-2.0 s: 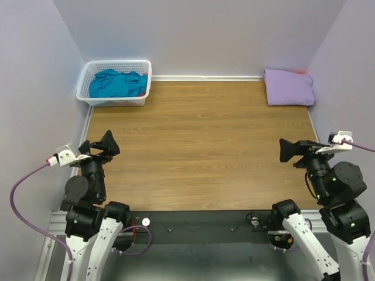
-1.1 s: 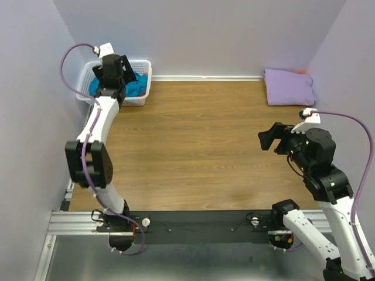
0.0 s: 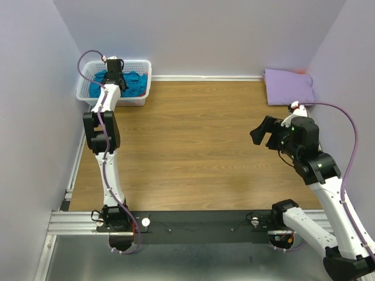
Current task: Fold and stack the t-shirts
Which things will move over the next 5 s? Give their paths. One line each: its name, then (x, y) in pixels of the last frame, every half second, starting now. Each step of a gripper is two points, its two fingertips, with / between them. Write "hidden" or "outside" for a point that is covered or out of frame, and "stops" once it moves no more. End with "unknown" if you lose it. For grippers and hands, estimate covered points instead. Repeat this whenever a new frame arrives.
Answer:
teal t-shirt: (118, 84) (136, 69) (229, 96) (234, 152) (236, 163) (236, 163) (236, 163) (236, 163) (236, 163) (236, 163) (229, 150)
robot's left gripper: (119, 89)/(119, 89) (124, 23)/(124, 23) (202, 26)/(202, 26) (177, 116)/(189, 117) (217, 155)/(227, 163) (219, 160)/(229, 169) (221, 165)/(222, 166) (216, 157)/(216, 157) (214, 157)/(214, 157) (205, 155)/(205, 155) (184, 145)/(184, 145)
robot's right gripper: (252, 132)/(271, 135) (255, 131)/(274, 134) (261, 126)/(281, 128) (257, 131)/(276, 131) (241, 155)/(258, 160) (244, 158)/(260, 164) (244, 160)/(260, 166) (239, 167)/(254, 174) (240, 174)/(253, 180) (248, 162)/(248, 162) (238, 96)/(239, 96)

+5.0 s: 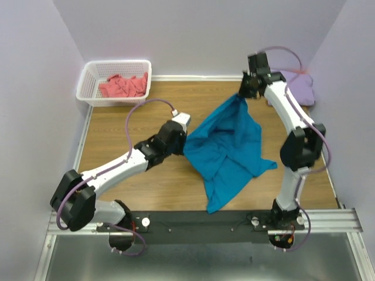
teal t-shirt: (229, 150) (218, 153) (216, 153) (212, 151) (209, 148) (207, 149) (205, 150) (206, 147) (211, 135) stops
robot's left gripper: (184, 145)/(184, 145) (169, 135)/(169, 135) (165, 135)/(165, 135) (159, 139)/(159, 139) (154, 146)/(154, 146) (152, 145)/(152, 145) (151, 144)/(151, 144) (147, 144)/(147, 144) (146, 147)/(146, 147) (145, 143)/(145, 143) (141, 138)/(141, 138)
robot's right gripper: (238, 96)/(239, 96) (232, 117)/(243, 119) (225, 136)/(232, 138) (229, 120)/(229, 120) (231, 74)/(243, 74) (236, 138)/(245, 139) (238, 148)/(247, 150) (247, 140)/(247, 140) (256, 101)/(259, 101) (242, 142)/(247, 143) (257, 150)/(263, 153)

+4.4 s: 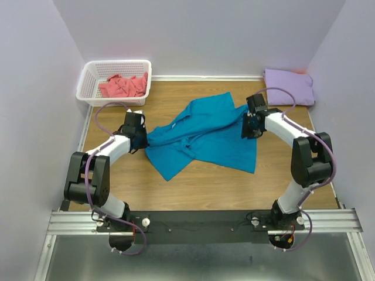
robot's left gripper: (145, 144)/(145, 144) (141, 138)/(141, 138) (133, 134)/(143, 132) (146, 159)/(156, 156) (147, 167)/(156, 164) (147, 173)/(155, 170) (156, 170)/(156, 170) (157, 160)/(157, 160) (151, 151)/(151, 151) stops
robot's right gripper: (243, 138)/(247, 138) (253, 150)/(260, 152) (267, 143)/(276, 148) (256, 150)/(268, 155) (252, 151)/(264, 156) (248, 152)/(261, 156) (247, 153)/(260, 156) (247, 158)/(259, 162) (253, 164)/(265, 169) (255, 169)/(266, 175) (257, 172)/(262, 174)

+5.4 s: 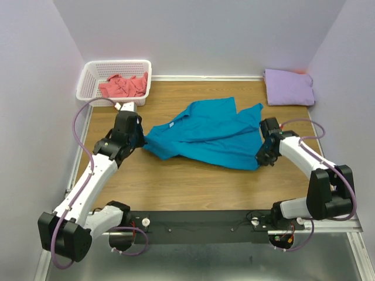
teal t-shirt: (213, 133) (193, 93) (196, 123) (198, 154) (201, 168) (204, 161) (207, 156) (209, 159) (210, 162) stops
robot's left gripper: (143, 137)/(143, 137) (109, 57)/(109, 57) (37, 77)/(37, 77) (100, 63)/(100, 63) (152, 105)/(152, 105) (157, 98)/(157, 98) (155, 102)/(155, 102) (156, 116)/(156, 116) (159, 130)/(159, 130) (161, 145)/(161, 145) (162, 146)/(162, 146)
robot's right gripper: (260, 163)/(260, 163) (274, 79)/(274, 79) (313, 79)/(313, 79) (290, 93)/(290, 93) (264, 120)/(264, 120) (263, 108)/(263, 108) (265, 108)/(265, 108) (266, 111)/(266, 111) (268, 116)/(268, 116) (269, 128)/(269, 128) (268, 133)/(268, 133)

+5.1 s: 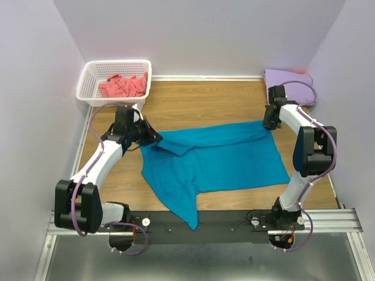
teal t-shirt: (211, 163) (208, 159) (206, 154) (207, 156) (208, 158) (210, 161) stops
robot's left gripper: (162, 137)/(162, 137) (163, 107)/(163, 107) (163, 93)/(163, 93) (161, 106)/(161, 106) (159, 111)/(159, 111) (159, 131)/(159, 131) (159, 135)/(159, 135) (162, 145)/(162, 145) (168, 145)/(168, 145) (169, 137)/(169, 137) (169, 131)/(169, 131)
robot's right gripper: (268, 129)/(268, 129) (265, 115)/(265, 115) (264, 107)/(264, 107) (262, 112)/(262, 112) (269, 115)/(269, 115) (268, 126)/(268, 126) (268, 129)/(268, 129) (264, 131)/(269, 132) (250, 123)/(261, 127) (213, 138)/(222, 136) (189, 147)/(195, 143)

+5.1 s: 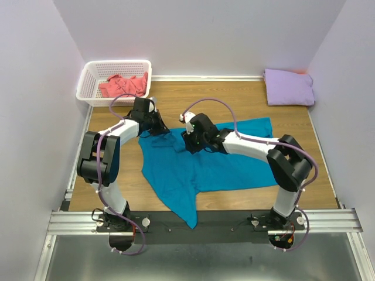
robot's left gripper: (169, 131)/(169, 131) (168, 130)/(168, 130) (168, 130)/(168, 130) (168, 129)/(168, 129) (166, 127)/(166, 127) (162, 136)/(162, 136) (166, 155)/(166, 155) (163, 157)/(168, 155) (140, 140)/(150, 135) (142, 134)/(149, 131) (146, 132)/(148, 131)
robot's right gripper: (186, 148)/(191, 144) (178, 149)/(182, 146) (178, 147)/(183, 142) (181, 144)/(183, 143) (183, 141)/(183, 141) (185, 148)/(185, 148) (188, 153)/(188, 153) (191, 161)/(197, 153) (242, 123)/(253, 122) (269, 120)/(278, 125) (267, 121)/(274, 126)

